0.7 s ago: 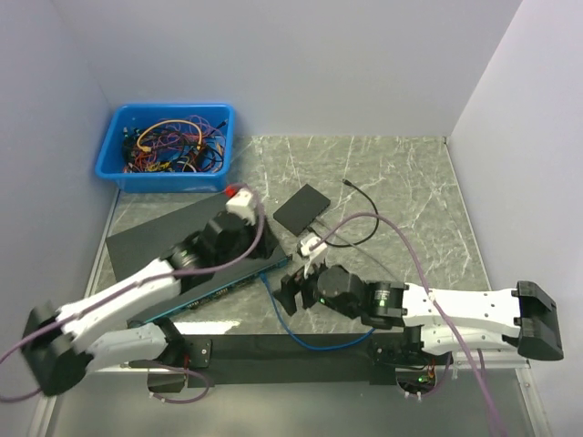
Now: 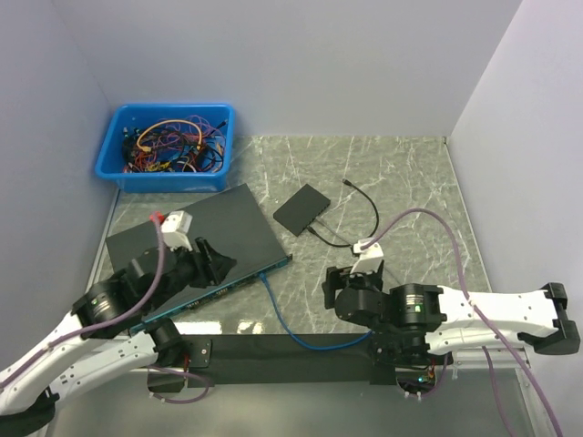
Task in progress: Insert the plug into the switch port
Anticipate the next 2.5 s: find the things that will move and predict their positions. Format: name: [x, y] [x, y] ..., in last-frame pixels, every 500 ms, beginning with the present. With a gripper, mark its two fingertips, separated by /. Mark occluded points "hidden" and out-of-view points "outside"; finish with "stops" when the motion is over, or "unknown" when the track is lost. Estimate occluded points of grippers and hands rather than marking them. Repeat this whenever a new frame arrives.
robot's right gripper: [324, 284]/[353, 278] [336, 285]/[366, 278] stops

